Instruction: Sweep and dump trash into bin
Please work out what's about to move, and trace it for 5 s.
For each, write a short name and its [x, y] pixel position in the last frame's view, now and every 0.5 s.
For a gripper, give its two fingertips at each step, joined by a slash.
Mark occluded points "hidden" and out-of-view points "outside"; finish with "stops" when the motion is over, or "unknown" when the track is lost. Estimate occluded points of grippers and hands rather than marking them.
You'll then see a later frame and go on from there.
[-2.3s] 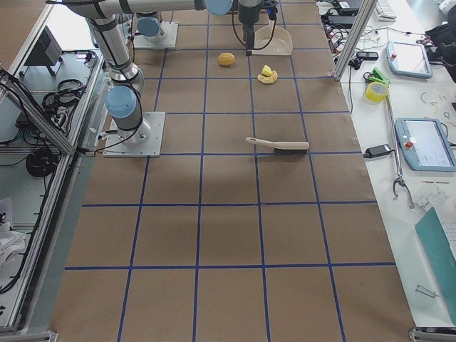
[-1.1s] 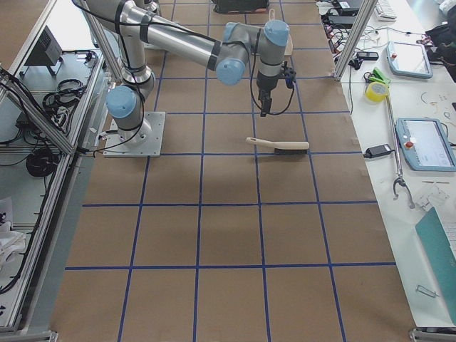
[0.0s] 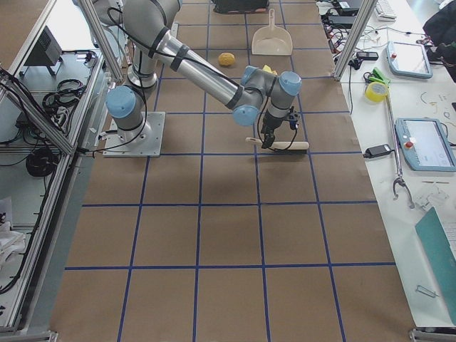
beige hand brush with black bristles: [278, 145] [278, 145] [278, 145] [276, 131] [273, 112] [270, 94] [262, 85] [255, 76] [258, 69] [260, 62] [261, 59]
yellow sponge piece: [266, 71] [266, 71] [266, 71] [266, 71] [266, 71] [266, 71] [266, 71] [267, 70] [270, 63] [273, 56] [274, 52]
curved golden croissant: [267, 78] [267, 78] [267, 78] [267, 78] [267, 78] [267, 78] [267, 78] [267, 77] [270, 69] [273, 62] [274, 58]
robot's left gripper: outside outside outside/[262, 0] [253, 5]/[268, 6] [261, 13]/[276, 13] [265, 15]/[280, 15] [265, 20]/[280, 21] [265, 22]/[278, 22] [269, 22]/[274, 22] [269, 18]/[274, 18] [269, 17]/[274, 17]
robot's right gripper: [263, 134]/[263, 148] [258, 139]/[258, 148] [255, 139]/[256, 147] [256, 141]/[256, 145] [256, 117]/[256, 121] [248, 89]/[248, 92] [238, 76]/[238, 79] [236, 71]/[236, 74] [240, 64]/[240, 67] [241, 59]/[241, 62] [243, 55]/[243, 58]

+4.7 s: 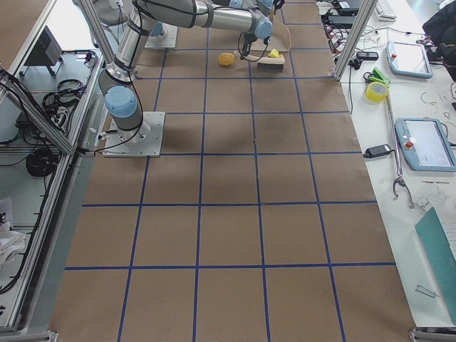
beige hand brush with black bristles: [261, 60] [261, 58] [261, 55] [261, 48] [262, 42] [262, 39] [264, 42] [265, 45] [246, 51] [227, 56] [215, 59]
beige dustpan: [271, 35] [272, 36] [273, 36] [273, 37] [274, 37] [274, 37] [273, 37] [271, 37] [261, 38] [250, 38] [243, 39]
yellow sponge piece: [274, 53] [274, 52] [274, 51] hidden hidden hidden hidden [270, 37] [260, 38] [250, 38] [243, 39]
curved golden croissant: [274, 59] [274, 57] [274, 56] hidden hidden hidden hidden hidden hidden hidden [246, 49]
robot's left gripper: [269, 16]/[274, 16] [269, 18]/[274, 18] [269, 19]/[274, 19] [269, 20]/[274, 19] [269, 20]/[275, 19] [269, 20]/[275, 20] [269, 20]/[275, 20] [268, 19]/[273, 19] [260, 19]/[265, 19] [250, 18]/[255, 18] [241, 20]/[246, 20]
robot's right gripper: [242, 56]/[242, 59] [243, 55]/[243, 58] [244, 52]/[243, 55] [243, 46]/[243, 49] [243, 40]/[242, 44] [244, 36]/[244, 40] [245, 35]/[245, 39] [246, 41]/[245, 44] [222, 48]/[221, 51] [200, 51]/[199, 54] [193, 50]/[192, 53]

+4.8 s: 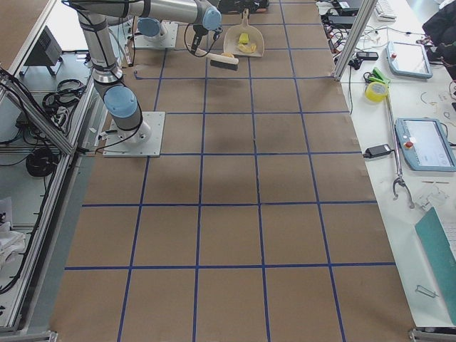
beige hand brush with black bristles: [215, 59] [214, 59] [213, 58] [217, 55] [223, 50] [230, 45] [233, 44] [237, 47] [244, 52] [262, 75] [267, 97]
round orange bun: [227, 59] [227, 59] [227, 59] [228, 56] [230, 51] [232, 46] [231, 47] [233, 46] [236, 44] hidden hidden
robot's left gripper: [243, 19]/[248, 19] [241, 21]/[246, 21] [239, 23]/[244, 23] [238, 24]/[243, 24] [239, 23]/[244, 23] [239, 23]/[244, 23] [239, 24]/[244, 24] [239, 24]/[244, 24] [242, 23]/[247, 23] [248, 11]/[253, 12] [251, 0]/[256, 0]
robot's right gripper: [194, 50]/[193, 53] [192, 49]/[191, 52] [192, 49]/[190, 52] [196, 49]/[195, 52] [204, 44]/[202, 48] [211, 39]/[210, 42] [214, 37]/[213, 41] [216, 38]/[215, 41] [224, 48]/[223, 51] [241, 69]/[240, 73] [252, 104]/[252, 108]

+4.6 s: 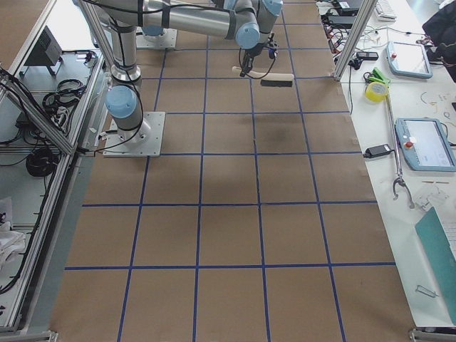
beige hand brush with black bristles: [264, 77] [268, 99] [271, 121] [274, 142] stops
robot's left gripper: [248, 10]/[254, 11] outside outside outside outside outside outside outside outside outside outside
robot's right gripper: [242, 72]/[242, 76] [253, 107]/[253, 112] [254, 133]/[255, 138] [251, 142]/[252, 146] [250, 142]/[250, 147] [249, 142]/[250, 148] [250, 140]/[251, 149] [254, 125]/[257, 140] [257, 94]/[261, 109] [259, 55]/[263, 69] [253, 39]/[254, 54]

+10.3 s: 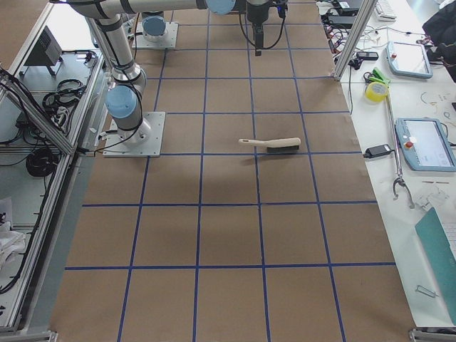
robot's left gripper: outside outside outside [266, 8]/[271, 8] [270, 15]/[276, 15] [271, 23]/[276, 23] stops

